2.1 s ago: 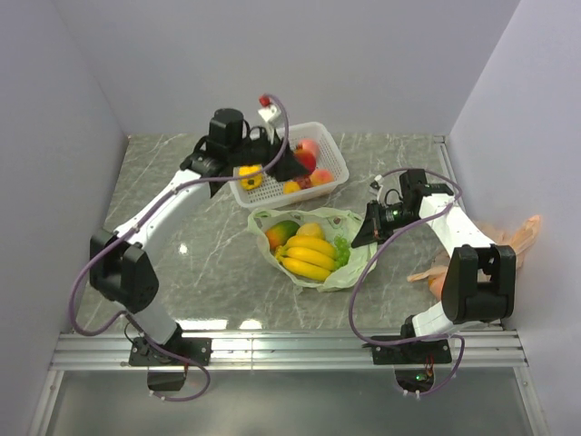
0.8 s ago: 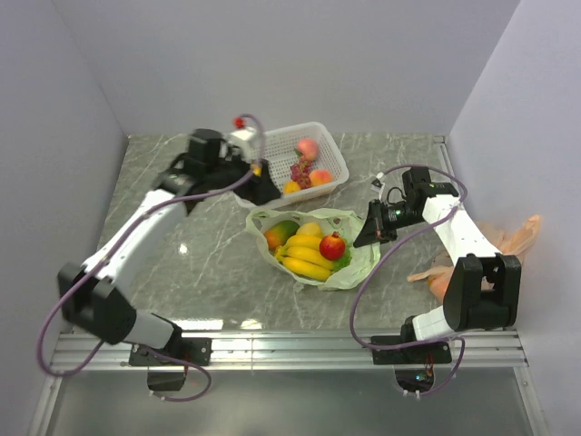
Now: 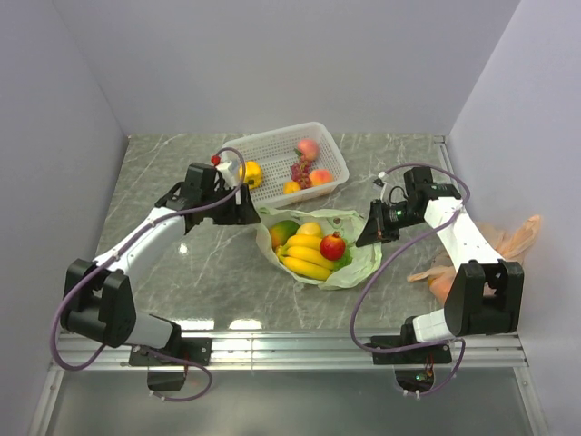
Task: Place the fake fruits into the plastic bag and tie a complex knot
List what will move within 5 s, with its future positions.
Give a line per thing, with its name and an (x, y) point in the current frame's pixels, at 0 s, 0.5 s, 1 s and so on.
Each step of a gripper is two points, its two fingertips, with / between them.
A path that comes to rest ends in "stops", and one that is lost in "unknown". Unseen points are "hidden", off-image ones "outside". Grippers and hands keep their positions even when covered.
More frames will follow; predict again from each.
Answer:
red pomegranate: (332, 247) (333, 246) (330, 251) (329, 253) (331, 244) (336, 245) (324, 243) (315, 244) (320, 251) (320, 250) hidden
light green plastic bag: (318, 247) (315, 245) (306, 235) (301, 234) (305, 223) (310, 225) (303, 226) (294, 226) (293, 234) (294, 229) (307, 233)
yellow banana bunch: (306, 257) (304, 254) (290, 240) (286, 242) (294, 231) (312, 233) (300, 238) (287, 239) (295, 244) (298, 242) hidden
green-orange mango: (282, 233) (276, 229) (263, 215) (262, 223) (268, 219) (278, 229) hidden hidden hidden hidden (283, 231)
yellow lemon: (310, 233) (305, 230) (288, 218) (288, 218) (295, 211) (299, 229) (287, 232) (278, 226) (281, 233) (284, 231) (304, 236)
green grape bunch: (340, 254) (337, 258) (316, 246) (310, 245) (316, 236) hidden (300, 231) (304, 236) (310, 244) (310, 242) hidden
robot's left gripper: (240, 220)/(259, 220) (253, 220)/(253, 220) (252, 187)/(252, 187) (255, 196)/(255, 196) (255, 199)/(255, 199) (237, 166)/(237, 166) (232, 156)/(232, 156) (242, 172)/(242, 172) (242, 170)/(242, 170) (238, 146)/(238, 146) (224, 179)/(224, 179)
robot's right gripper: (357, 244)/(357, 244) (357, 244)/(357, 244) (352, 235)/(353, 235) (356, 237)/(367, 238) (364, 238)/(364, 238) (390, 188)/(390, 188) (388, 182)/(388, 182) (367, 204)/(373, 202) (360, 228)/(374, 219) (375, 191)/(375, 191) (379, 187)/(379, 187)

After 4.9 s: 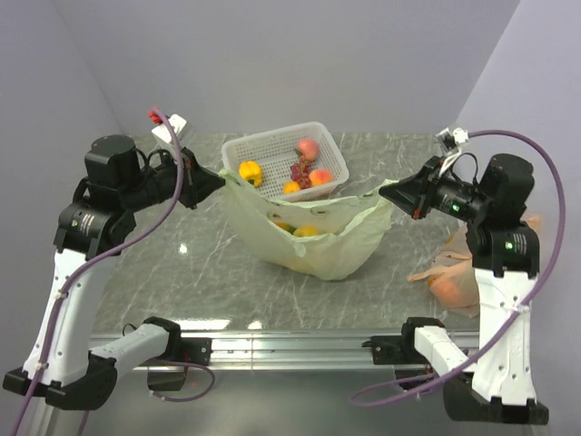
light green plastic bag: (308, 232) (307, 236) (307, 240) (309, 245) (310, 247) (308, 244) (307, 244) (308, 248) (309, 250) stops
robot's left gripper: (224, 179)/(224, 179) (224, 145)/(244, 172) (314, 184)/(318, 215) (320, 230)/(319, 256) (307, 238)/(311, 262) (308, 241)/(308, 241) (304, 235)/(304, 235) (305, 239)/(305, 239) (300, 246)/(300, 246) (306, 244)/(306, 244) (299, 252)/(301, 255)
robot's right gripper: (380, 187)/(380, 187) (377, 191)/(377, 191) (379, 201)/(379, 201) (381, 207)/(381, 207) (381, 206)/(381, 206) (379, 203)/(380, 202) (370, 236)/(387, 213) (347, 221)/(348, 219) (343, 214)/(343, 214) (332, 224)/(344, 219) (332, 216)/(332, 216)

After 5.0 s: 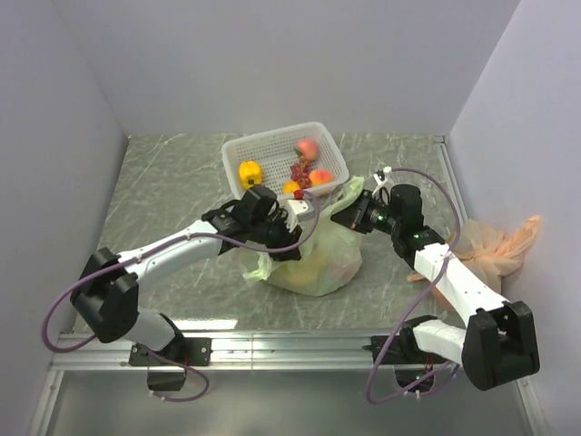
robot's left gripper: (298, 252)/(300, 256) (305, 229)/(311, 243) (313, 241)/(313, 241) (317, 243)/(317, 243) (297, 213)/(304, 231) (231, 208)/(236, 241) (262, 238)/(257, 274) (286, 227)/(283, 261) (294, 250)/(294, 250) stops
robot's right gripper: (332, 217)/(332, 217) (332, 220)/(332, 220) (320, 222)/(332, 225) (314, 222)/(324, 227) (317, 225)/(317, 225) (316, 229)/(316, 229) (313, 236)/(313, 236) (306, 248)/(306, 248) (306, 252)/(307, 250) (315, 253)/(329, 236) (331, 252)/(343, 241)

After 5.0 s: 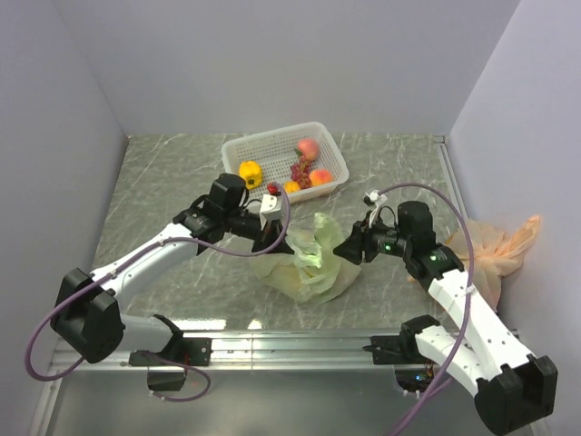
robot's left gripper: (296, 251)/(296, 251) (308, 247)/(308, 247) (312, 245)/(312, 245) (315, 244)/(315, 244) (305, 242)/(307, 250) (286, 194)/(291, 211) (294, 202)/(298, 210) (297, 205)/(303, 212) (295, 203)/(302, 209) (298, 202)/(300, 204) (294, 218)/(294, 218)
robot's right gripper: (333, 250)/(341, 244) (323, 243)/(323, 243) (318, 255)/(323, 242) (312, 251)/(316, 239) (314, 245)/(314, 245) (314, 244)/(314, 244) (314, 242)/(314, 242) (314, 243)/(314, 243) (314, 243)/(314, 243) (314, 244)/(314, 244) (313, 238)/(313, 238)

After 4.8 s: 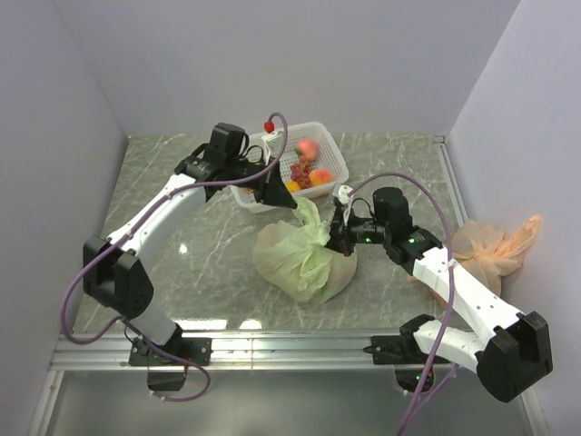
light green plastic bag: (305, 257) (307, 260) (312, 261) (318, 260) (322, 259) (322, 258) (313, 262) stops
robot's left gripper: (297, 205)/(297, 205) (302, 254)/(302, 254) (311, 258)/(311, 258) (317, 248)/(317, 248) (320, 246)/(320, 246) (320, 247)/(320, 247) (322, 251)/(322, 251) (323, 248)/(323, 248) (324, 247)/(324, 247) (325, 245)/(325, 245) (329, 243)/(329, 243)
robot's right gripper: (314, 242)/(314, 242) (314, 234)/(314, 234) (316, 239)/(316, 239) (315, 243)/(315, 243) (333, 239)/(340, 233) (333, 230)/(344, 232) (310, 257)/(319, 265) (301, 250)/(307, 258) (318, 244)/(327, 243) (317, 255)/(317, 255) (308, 268)/(311, 265)

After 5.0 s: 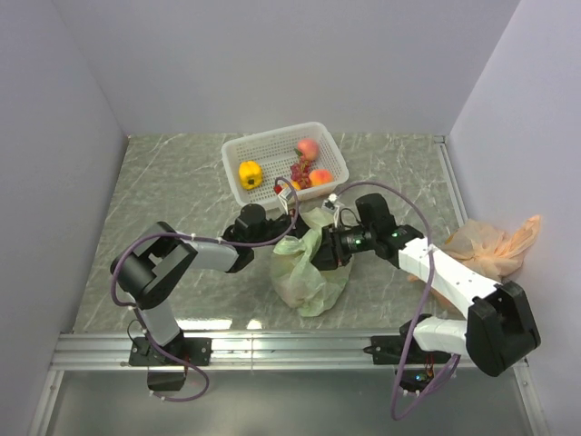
robot's left gripper: (329, 243)/(329, 243) (330, 242)/(330, 242) (330, 242)/(330, 242) (333, 238)/(333, 238) (334, 237)/(334, 237) (333, 235)/(333, 235) (336, 236)/(336, 236) (337, 240)/(337, 240) (339, 242)/(339, 242) (336, 251)/(336, 251) (339, 253)/(339, 253)
robot's right gripper: (308, 268)/(311, 265) (336, 238)/(339, 236) (313, 244)/(325, 240) (298, 253)/(309, 253) (331, 248)/(338, 245) (325, 242)/(327, 242) (308, 256)/(308, 256) (331, 245)/(339, 243) (314, 240)/(324, 241) (302, 245)/(310, 248) (326, 248)/(336, 244)

